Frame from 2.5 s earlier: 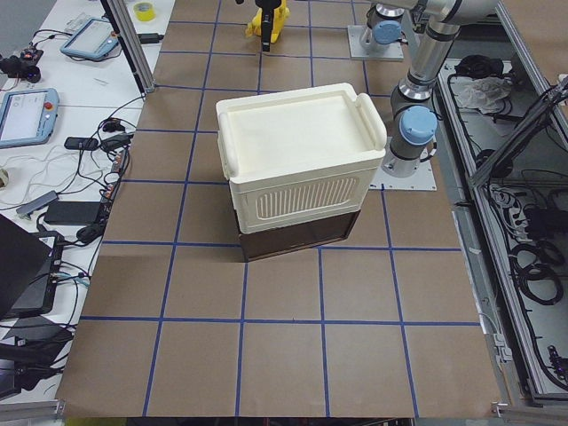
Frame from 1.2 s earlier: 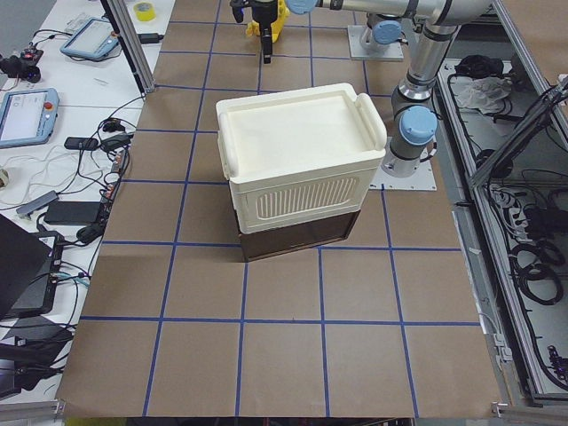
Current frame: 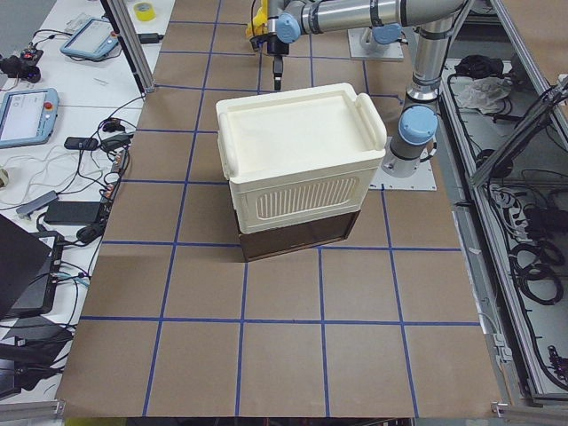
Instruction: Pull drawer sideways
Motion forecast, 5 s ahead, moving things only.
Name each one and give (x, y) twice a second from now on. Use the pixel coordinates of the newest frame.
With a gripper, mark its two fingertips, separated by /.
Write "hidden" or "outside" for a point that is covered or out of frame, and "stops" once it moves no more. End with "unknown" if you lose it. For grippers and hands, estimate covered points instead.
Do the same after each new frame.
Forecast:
black robot gripper: (278, 90)/(277, 83) (275, 111)/(274, 103) (273, 133)/(272, 124) (271, 150)/(270, 141) (272, 155)/(271, 146) (273, 160)/(272, 151) stops

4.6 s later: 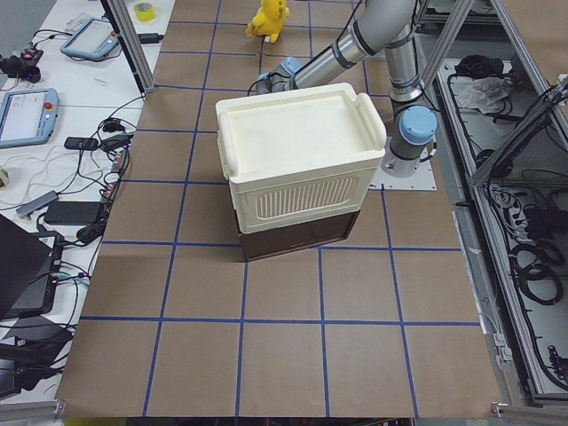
black robot gripper: (272, 161)/(272, 154) (270, 157)/(269, 152) (269, 153)/(268, 149) (268, 150)/(267, 146) (268, 147)/(267, 142) (265, 142)/(264, 138) (262, 138)/(262, 134) (260, 134)/(259, 129) (259, 132)/(258, 125) (258, 122)/(257, 114) (259, 103)/(259, 95)

